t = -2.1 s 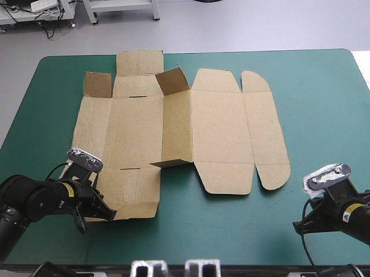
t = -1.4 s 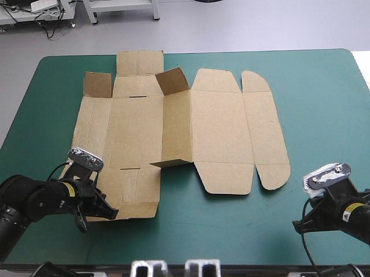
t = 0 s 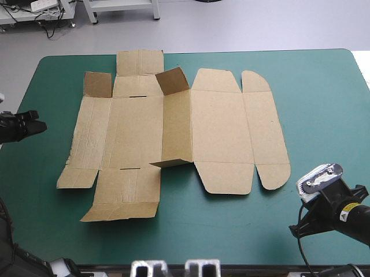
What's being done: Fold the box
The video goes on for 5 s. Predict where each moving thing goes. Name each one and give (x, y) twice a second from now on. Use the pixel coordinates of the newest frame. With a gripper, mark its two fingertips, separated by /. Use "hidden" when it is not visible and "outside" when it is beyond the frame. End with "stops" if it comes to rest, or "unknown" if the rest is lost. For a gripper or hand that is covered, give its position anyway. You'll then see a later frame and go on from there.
brown cardboard box: (172, 136) (172, 136) (173, 136) (177, 135) (189, 132) (226, 150) (225, 148) (196, 152) (188, 172) (187, 173) (182, 174)
left gripper: (46, 126)/(36, 130) (64, 142)/(50, 153) (86, 144)/(72, 156) (106, 145)/(93, 155) (114, 146)/(110, 150) (143, 134)/(141, 136) (152, 94)/(151, 92) (158, 79)/(156, 76) (152, 105)/(152, 100) (153, 102)/(153, 96) (145, 102)/(145, 97)
right gripper: (304, 204)/(307, 201) (303, 203)/(306, 200) (302, 203)/(305, 200) (300, 203)/(303, 200) (299, 203)/(301, 200) (297, 202)/(300, 199) (296, 182)/(298, 179) (304, 133)/(307, 130) (289, 76)/(292, 73) (268, 74)/(276, 67) (247, 91)/(257, 86)

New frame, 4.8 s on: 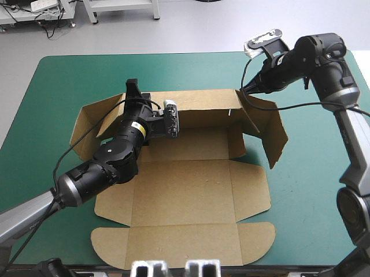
brown cardboard box: (182, 173) (182, 174) (176, 175) (173, 176) (172, 177) (172, 177) (172, 177) (172, 177) (174, 177) (172, 180) (185, 179)
left gripper: (145, 101)/(145, 95) (145, 105)/(145, 99) (145, 103)/(145, 98) (146, 103)/(147, 97) (147, 106)/(147, 100) (147, 106)/(148, 100) (148, 107)/(149, 101) (148, 108)/(149, 102) (150, 109)/(151, 103) (161, 123)/(162, 108) (168, 136)/(171, 121)
right gripper: (250, 88)/(258, 84) (243, 96)/(254, 92) (239, 108)/(252, 106) (236, 118)/(248, 117) (232, 138)/(241, 132) (223, 147)/(238, 141) (214, 156)/(234, 151) (216, 142)/(236, 140) (219, 136)/(237, 135) (223, 129)/(234, 126) (227, 121)/(236, 119)

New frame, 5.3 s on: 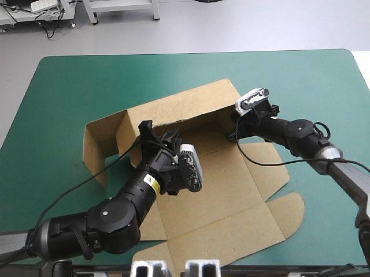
brown cardboard box: (194, 178) (198, 186) (210, 186) (219, 183) (225, 182) (220, 180) (217, 177) (218, 172) (225, 162) (242, 134) (226, 117)
left gripper: (172, 144)/(176, 130) (110, 109)/(108, 103) (59, 94)/(59, 89) (53, 100)/(54, 96) (56, 102)/(58, 98) (59, 106)/(60, 101) (61, 114)/(63, 110) (63, 116)/(64, 112) (63, 114)/(65, 110) (62, 108)/(63, 104) (93, 127)/(93, 124)
right gripper: (231, 117)/(238, 114) (236, 129)/(242, 127) (253, 127)/(260, 124) (256, 117)/(262, 115) (246, 104)/(253, 103) (238, 96)/(253, 96) (234, 110)/(250, 105) (237, 108)/(249, 103) (252, 93)/(259, 91) (293, 64)/(300, 64) (291, 43)/(299, 43)

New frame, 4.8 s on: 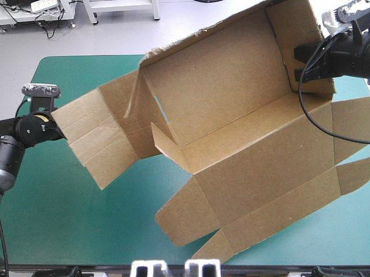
brown cardboard box: (230, 121) (228, 114) (240, 112) (245, 113) (233, 114) (218, 116) (209, 118) (206, 120) (204, 123) (200, 127) (198, 135)
left gripper: (80, 118)/(81, 115) (112, 126)/(112, 123) (141, 114)/(141, 111) (144, 104)/(144, 101) (144, 100)/(143, 97) (143, 99)/(140, 94) (145, 95)/(137, 87) (143, 92)/(135, 85) (141, 89)/(132, 83) (136, 87)/(125, 82) (128, 95)/(119, 90)
right gripper: (294, 53)/(302, 53) (289, 42)/(297, 42) (288, 45)/(295, 45) (285, 46)/(293, 46) (271, 47)/(278, 47) (253, 51)/(261, 51) (237, 53)/(245, 53) (230, 53)/(237, 53) (222, 53)/(230, 53) (215, 55)/(222, 55) (218, 64)/(225, 63)

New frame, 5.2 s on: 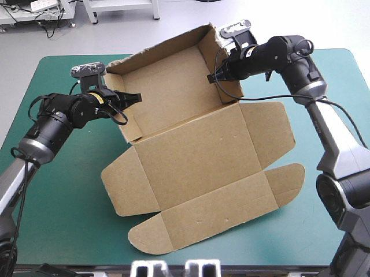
brown cardboard box: (199, 138) (209, 159) (212, 166) (213, 167) (217, 166) (219, 162) (218, 156) (217, 151) (217, 151) (219, 151) (227, 151)
left gripper: (126, 98)/(118, 94) (152, 116)/(145, 114) (164, 117)/(156, 115) (170, 119)/(157, 116) (175, 113)/(159, 110) (158, 113)/(142, 109) (131, 118)/(114, 113) (105, 124)/(87, 118) (85, 156)/(63, 154) (72, 178)/(46, 179) (72, 178)/(46, 179)
right gripper: (221, 68)/(228, 67) (239, 100)/(246, 99) (246, 113)/(253, 112) (241, 118)/(254, 115) (236, 112)/(257, 108) (237, 106)/(261, 100) (243, 101)/(264, 94) (248, 95)/(267, 89) (242, 102)/(262, 98) (240, 106)/(258, 103) (253, 101)/(261, 99)

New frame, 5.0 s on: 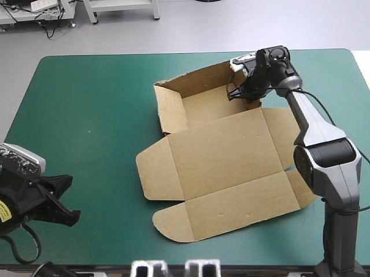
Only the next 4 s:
brown cardboard box: (223, 152) (295, 133) (320, 133) (322, 138) stops
left gripper: (72, 178)/(46, 179) (70, 176)/(45, 177) (69, 176)/(45, 177) (67, 175)/(43, 176) (65, 173)/(40, 175) (68, 174)/(45, 175) (85, 178)/(67, 175) (99, 178)/(85, 172) (105, 190)/(91, 182)
right gripper: (248, 102)/(257, 99) (338, 89)/(347, 88) (369, 93)/(369, 92) outside outside (274, 60)/(288, 58) (261, 120)/(276, 112) (284, 185)/(297, 175) (291, 205)/(305, 196)

